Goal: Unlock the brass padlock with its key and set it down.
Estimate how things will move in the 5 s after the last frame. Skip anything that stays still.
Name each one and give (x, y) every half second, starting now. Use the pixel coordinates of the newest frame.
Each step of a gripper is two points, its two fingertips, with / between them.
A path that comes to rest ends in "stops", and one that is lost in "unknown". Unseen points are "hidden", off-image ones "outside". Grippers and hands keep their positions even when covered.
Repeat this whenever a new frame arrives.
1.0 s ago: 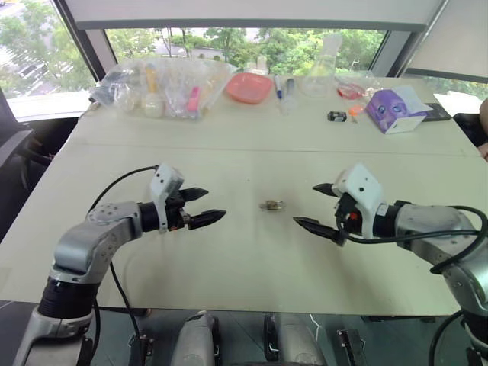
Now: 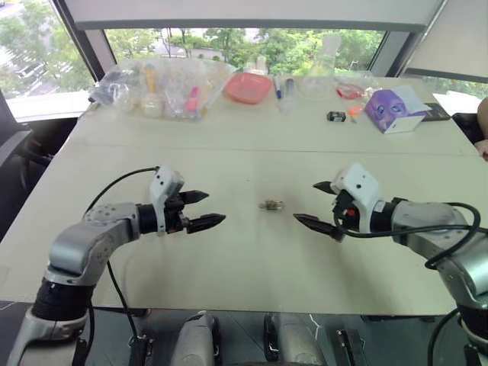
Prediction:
brass padlock: (274, 205) (274, 205) (273, 205) (271, 178) (260, 155) (258, 153) (259, 153) (258, 153) (257, 156) (257, 156) (256, 151)
small silver key: (263, 206) (263, 206) (262, 205) (260, 178) (248, 154) (246, 152) (247, 151) (246, 151) (246, 154) (247, 155) (243, 150)
left gripper: (210, 195)/(226, 217) (208, 190)/(222, 215) (208, 186)/(221, 213) (218, 172)/(233, 191) (240, 154)/(245, 157) (242, 153)/(246, 156) (240, 153)/(245, 156) (242, 151)/(249, 155) (247, 152)/(249, 153) (247, 153)/(249, 156) (241, 148)/(248, 156)
right gripper: (313, 185)/(293, 215) (289, 188)/(277, 217) (269, 199)/(267, 213) (270, 173)/(268, 183) (259, 148)/(257, 160) (257, 146)/(255, 159) (258, 145)/(255, 159) (256, 146)/(254, 159) (256, 148)/(254, 161) (256, 148)/(254, 161) (253, 144)/(252, 157)

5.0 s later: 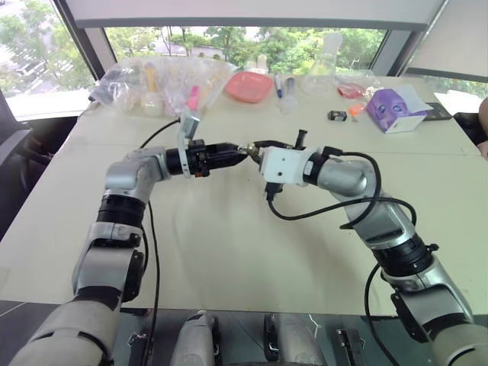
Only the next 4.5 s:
brass padlock: (255, 151) (256, 150) (257, 147) (258, 145) (256, 144) (257, 145) (256, 149) (258, 149) (285, 188) (286, 194)
left gripper: (241, 147)/(248, 156) (249, 145)/(256, 151) (252, 144)/(257, 149) (254, 142)/(258, 146) (255, 141)/(259, 144) (255, 142)/(259, 145) (254, 146)/(258, 149) (255, 144)/(259, 147) (286, 184)/(290, 185) (289, 191)/(293, 191)
right gripper: (253, 143)/(252, 156) (258, 140)/(253, 155) (276, 128)/(258, 151) (292, 118)/(263, 148) (297, 124)/(268, 150) (296, 133)/(268, 159) (300, 121)/(270, 146) (310, 131)/(282, 158) (306, 178)/(288, 211) (311, 190)/(293, 223)

